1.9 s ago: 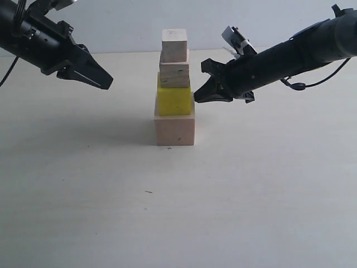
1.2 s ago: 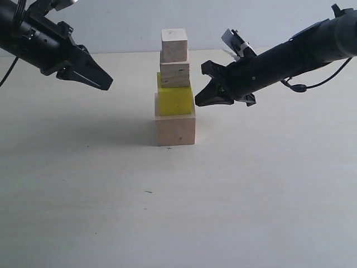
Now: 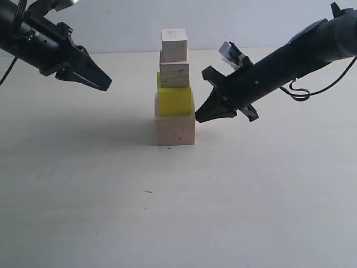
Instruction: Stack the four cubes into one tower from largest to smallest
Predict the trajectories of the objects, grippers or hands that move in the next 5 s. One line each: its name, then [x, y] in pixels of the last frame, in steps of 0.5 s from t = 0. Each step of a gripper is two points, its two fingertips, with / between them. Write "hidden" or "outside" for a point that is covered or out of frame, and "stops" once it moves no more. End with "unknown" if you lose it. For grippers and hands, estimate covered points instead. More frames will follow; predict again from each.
robot's left gripper: [110, 86]/[110, 86] [110, 86]/[110, 86] [108, 76]/[108, 76] [64, 54]/[65, 54] outside outside outside outside outside outside outside
robot's right gripper: [195, 120]/[195, 120] [195, 121]/[195, 121] [224, 99]/[224, 99] [280, 36]/[281, 36] outside outside outside outside stops

